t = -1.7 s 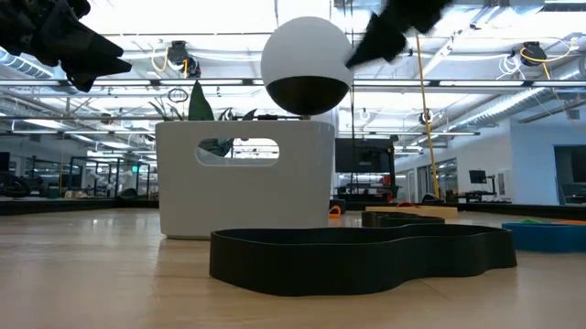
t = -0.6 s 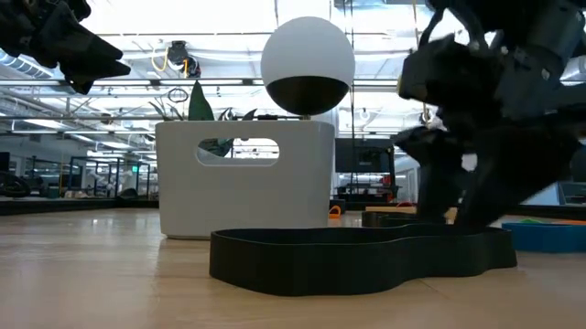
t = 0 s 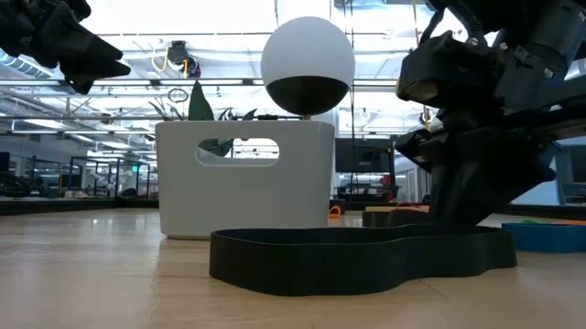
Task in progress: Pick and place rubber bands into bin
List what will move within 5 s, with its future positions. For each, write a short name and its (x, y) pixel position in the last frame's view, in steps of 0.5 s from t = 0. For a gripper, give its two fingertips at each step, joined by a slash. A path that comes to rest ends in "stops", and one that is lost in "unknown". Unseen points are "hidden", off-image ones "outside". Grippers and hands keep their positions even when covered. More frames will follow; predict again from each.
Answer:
narrow black rubber band: (403, 222) (382, 143) (356, 86) (323, 63) (289, 40) hidden hidden hidden hidden hidden hidden
robot's right gripper: (443, 241)/(438, 239) (398, 176)/(398, 176) outside outside outside (249, 90)/(249, 90) (250, 145)/(250, 145) (250, 152)/(251, 152) (251, 146)/(254, 146) (303, 28)/(299, 35) outside/(327, 8)

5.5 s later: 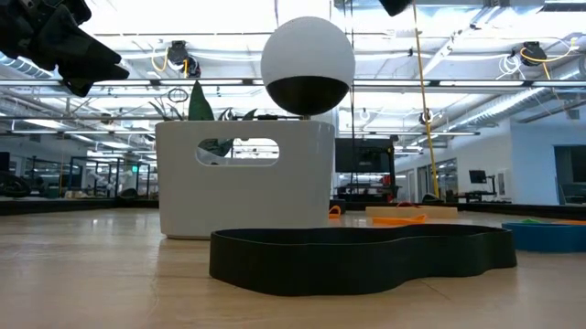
wide black rubber band: (357, 256) (357, 256) (356, 255) (355, 254) (349, 226) hidden (344, 2) hidden hidden hidden hidden
robot's right gripper: outside (422, 106)/(385, 121) (443, 243)/(410, 233) (435, 247)/(426, 244) (417, 214)/(416, 214) outside outside outside (255, 116)/(255, 116) (261, 156)/(261, 156) (261, 157)/(262, 157)

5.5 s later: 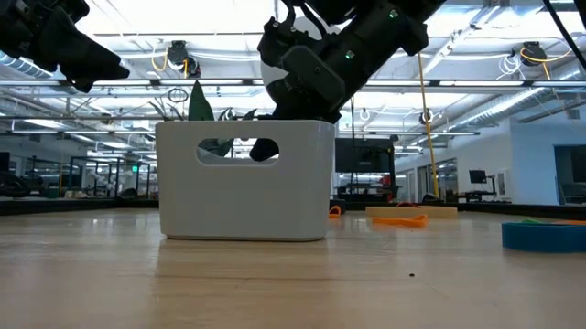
curled orange rubber band: (331, 213) (331, 213) (331, 213) (331, 213) (331, 213) (331, 213) (331, 213) (331, 214) (331, 215) (333, 215) (330, 176)
robot's right gripper: (259, 157)/(263, 157) (271, 48)/(275, 55) (323, 6)/(323, 11) (356, 91)/(353, 89) (369, 130)/(366, 128) (337, 152)/(333, 148) (335, 191)/(331, 187) (326, 207)/(323, 203) (326, 216)/(323, 213) (328, 223)/(328, 223) (332, 183)/(332, 183)

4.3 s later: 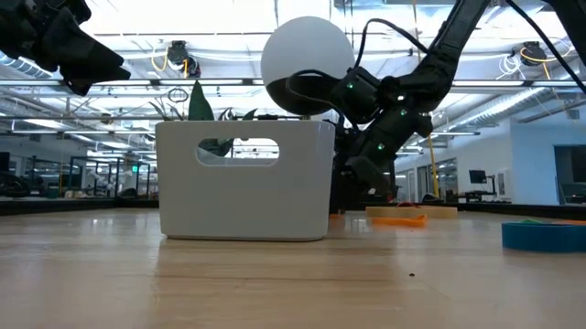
curled orange rubber band: (331, 216) (334, 215) (324, 118) (312, 102) (301, 106) (290, 110) hidden hidden hidden hidden hidden
robot's right gripper: (327, 224)/(326, 222) (329, 213)/(329, 213) (327, 115)/(327, 115) (334, 5)/(334, 5) (311, 24)/(311, 24) (279, 84)/(279, 84) (280, 157)/(280, 157) (284, 177)/(284, 177) (283, 176)/(284, 176) (286, 52)/(286, 60) (330, 19)/(326, 28)

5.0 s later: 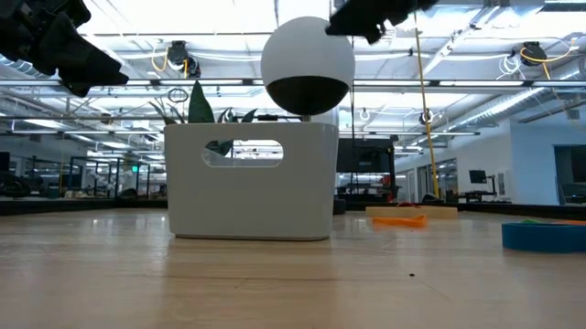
orange rubber band: (399, 221) (399, 221) (399, 221) (399, 221) (397, 222) (371, 189) (358, 47) (336, 29) (293, 88) hidden hidden
robot's right gripper: (330, 19)/(326, 28) (381, 155)/(378, 154) (400, 212)/(396, 207) (405, 226)/(402, 223) (403, 231)/(403, 230) (369, 167)/(369, 167) (345, 22)/(345, 22) outside (283, 60)/(283, 60) (281, 166)/(281, 166) (281, 165)/(281, 165)

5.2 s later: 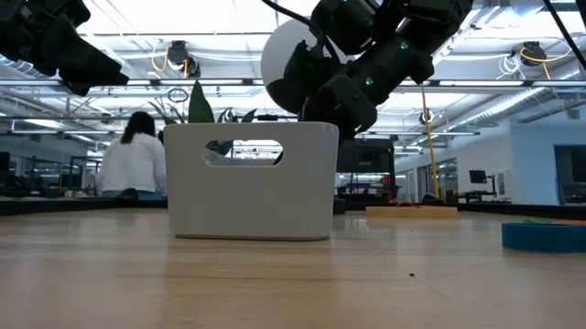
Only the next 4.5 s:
blue rubber band: (551, 238) (551, 238) (551, 238) (551, 238) (551, 238) (551, 238) (551, 238) (551, 238) (546, 233) (526, 208)
robot's right gripper: (281, 165)/(280, 165) (293, 131)/(291, 131) (378, 51)/(364, 53) (444, 60)/(416, 63) (481, 140)/(447, 140) (528, 198)/(486, 196) (537, 247)/(492, 238) (541, 246)/(496, 238) (530, 260)/(525, 259) (444, 173)/(444, 173)

